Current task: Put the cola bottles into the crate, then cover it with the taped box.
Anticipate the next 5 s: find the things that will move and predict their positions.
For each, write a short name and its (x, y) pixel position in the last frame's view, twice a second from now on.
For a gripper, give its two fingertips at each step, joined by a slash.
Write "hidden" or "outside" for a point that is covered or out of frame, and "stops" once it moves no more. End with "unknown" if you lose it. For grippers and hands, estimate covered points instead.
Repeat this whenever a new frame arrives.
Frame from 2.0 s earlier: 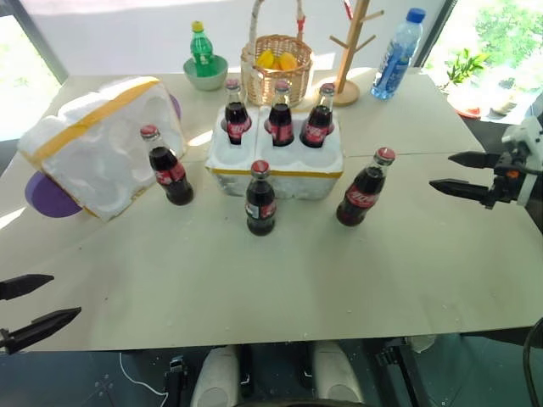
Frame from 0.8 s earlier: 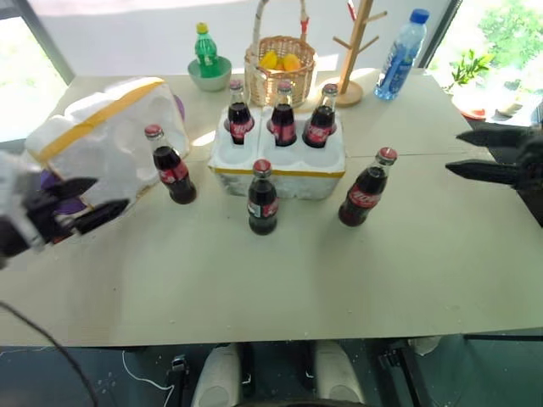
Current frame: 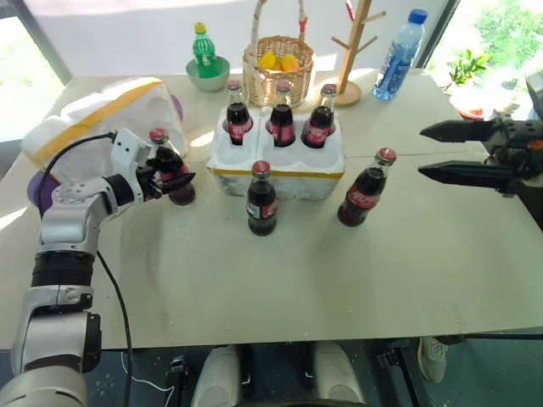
glass cola bottle: (173, 168) (181, 168) (267, 98) (291, 126) (288, 146) stops
glass cola bottle: (266, 199) (266, 199) (266, 199) (266, 199) (266, 199) (266, 199) (266, 198) (266, 194) (238, 156) (243, 125) (240, 143)
left gripper: (174, 163)/(195, 175) (193, 159)/(208, 181) (280, 96)/(291, 115) (304, 120)/(310, 144) (282, 137)/(288, 166) (234, 140)/(237, 173) (265, 182)/(270, 215) (277, 187)/(285, 210) (248, 149)/(259, 170) (252, 125)/(266, 142) (243, 125)/(256, 148)
right gripper: (419, 132)/(417, 169) (412, 125)/(409, 164) (414, 132)/(405, 171) (417, 138)/(405, 175) (410, 135)/(399, 173) (406, 134)/(396, 172) (402, 137)/(393, 174) (402, 139)/(392, 175) (399, 136)/(387, 172) (394, 141)/(382, 175) (400, 136)/(386, 171)

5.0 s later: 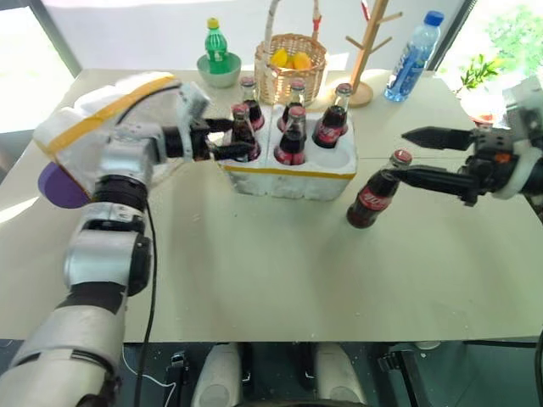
glass cola bottle: (374, 192) (374, 192) (374, 192) (384, 186) (371, 90) (327, 142) (326, 147) stops
white foam box with yellow tape: (113, 144) (113, 144) (113, 144) (113, 144) (113, 144) (113, 144) (113, 144) (113, 144) (113, 144) (120, 139) (153, 4)
left gripper: (243, 125)/(256, 148) (213, 151)/(213, 187) (235, 156)/(241, 193) (242, 157)/(253, 195) (240, 157)/(253, 194) (224, 153)/(242, 190) (97, 186)/(114, 197) (30, 197)/(46, 206) (72, 174)/(86, 202) (75, 180)/(80, 190) (95, 36)/(100, 44)
right gripper: (400, 136)/(386, 171) (442, 181)/(413, 200) (397, 184)/(369, 199) (379, 184)/(353, 190) (361, 98)/(333, 109) (330, 138)/(302, 153) (368, 116)/(351, 144) (370, 116)/(363, 157) (367, 134)/(364, 178) (373, 137)/(368, 180) (389, 142)/(378, 180)

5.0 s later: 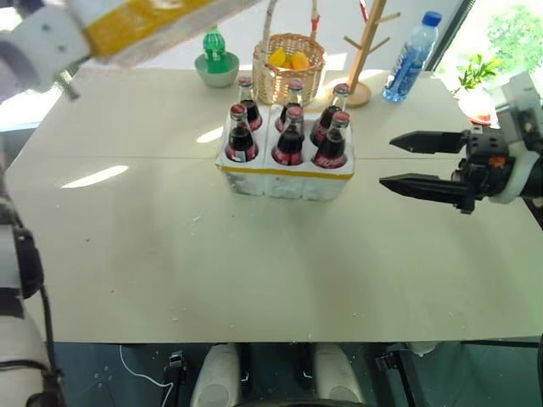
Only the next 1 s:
white foam box with yellow tape: (153, 4) (290, 80) (288, 117)
left gripper: (95, 36)/(100, 44) (216, 53)/(216, 62) (211, 91)/(212, 134)
right gripper: (389, 142)/(378, 180) (396, 142)/(382, 177) (399, 147)/(384, 182)

